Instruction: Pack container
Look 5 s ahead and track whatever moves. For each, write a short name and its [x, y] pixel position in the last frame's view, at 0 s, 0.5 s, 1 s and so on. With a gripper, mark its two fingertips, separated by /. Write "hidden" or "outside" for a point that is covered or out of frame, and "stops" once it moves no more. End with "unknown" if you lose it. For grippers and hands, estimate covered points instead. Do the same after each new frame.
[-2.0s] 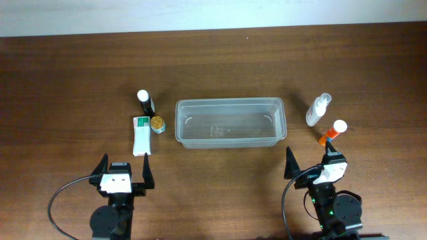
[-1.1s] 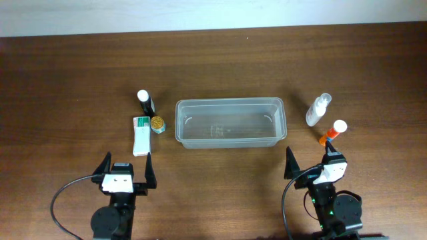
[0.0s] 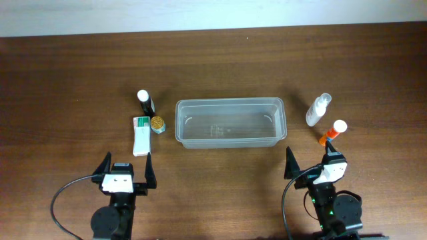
robot's left gripper: [111, 153]/[148, 153] [113, 152]/[150, 153] [114, 152]/[151, 153] [114, 152]/[151, 153] [114, 152]/[151, 153] [114, 152]/[151, 153] [115, 152]/[151, 154] [124, 154]/[158, 158] [129, 161]/[161, 165] [132, 167]/[163, 166] [137, 166]/[167, 167]

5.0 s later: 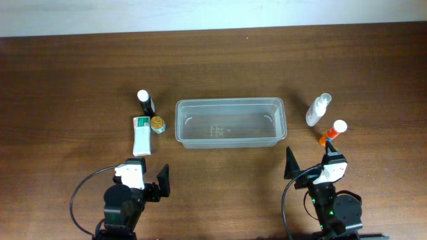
robot's left gripper: [137, 166]/[167, 167] [145, 172]/[172, 170] [151, 161]/[177, 162] [148, 167]/[175, 164] [147, 163]/[176, 156] [148, 164]/[177, 156] [124, 147]/[157, 138] [112, 144]/[147, 135] [113, 138]/[147, 129] stops

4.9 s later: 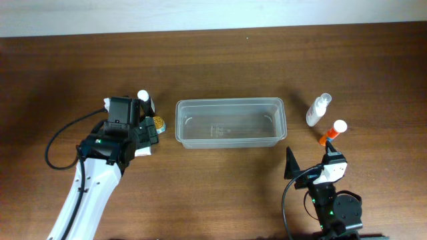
robot's left gripper: [112, 138]/[147, 129] [111, 133]/[146, 124] [112, 133]/[147, 129] [121, 129]/[153, 128] [126, 136]/[155, 135] [131, 141]/[154, 140] [134, 145]/[153, 144] [132, 144]/[152, 143] [133, 145]/[152, 144] [133, 145]/[152, 144] [130, 140]/[150, 139]

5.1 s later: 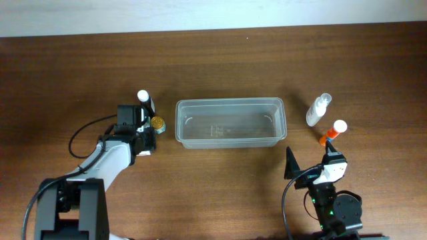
white and green box: [141, 136] [140, 136] [139, 136] [141, 133] [152, 123] [163, 113] [189, 109] [218, 119] [213, 123] [209, 125] [211, 136]
robot's left gripper: [130, 140]/[150, 138] [132, 143]/[148, 141] [131, 142]/[147, 140] [132, 137]/[144, 136] [132, 141]/[140, 140] [137, 120]/[147, 120] [190, 101]/[200, 108] [217, 111]/[221, 121] [211, 116]/[214, 126] [203, 115]/[207, 128] [200, 108]/[210, 130]

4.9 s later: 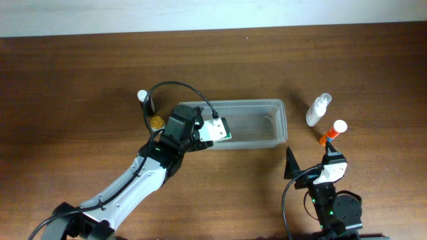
white and green box: [211, 135] [211, 137] [211, 137] [211, 137] [211, 137] [211, 137] [211, 137] [209, 143] [205, 150] [204, 151] [204, 158]
clear plastic container: [232, 124] [232, 125] [232, 125] [232, 125] [232, 125] [232, 125] [232, 124] [230, 131] [227, 140] [227, 141] [227, 147]
robot's left gripper: [201, 109]/[209, 131] [210, 93]/[210, 93] [199, 106]/[199, 106] [205, 105]/[205, 105] [216, 122]/[216, 122] [216, 130]/[216, 130] [215, 133]/[215, 133] [207, 138]/[207, 138] [204, 143]/[204, 143] [207, 144]/[207, 144] [205, 153]/[205, 153]

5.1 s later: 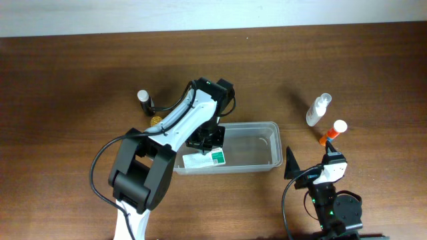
white and green box: [204, 159] [203, 155] [202, 151] [202, 149] [202, 149] [202, 149] [202, 149] [202, 149] [202, 149] [202, 147] [203, 145]
clear plastic container: [227, 148] [225, 145] [223, 142] [222, 140] [222, 140] [222, 140] [222, 140] [222, 140] [222, 140] [223, 137] [224, 131]
robot's left gripper: [205, 154]/[205, 154] [204, 153]/[204, 153] [204, 138]/[204, 138] [207, 122]/[207, 122] [216, 151]/[216, 151] [250, 183]/[250, 183] [251, 178]/[251, 178] [252, 177]/[252, 177] [252, 179]/[252, 179] [252, 166]/[252, 166] [249, 156]/[249, 156]

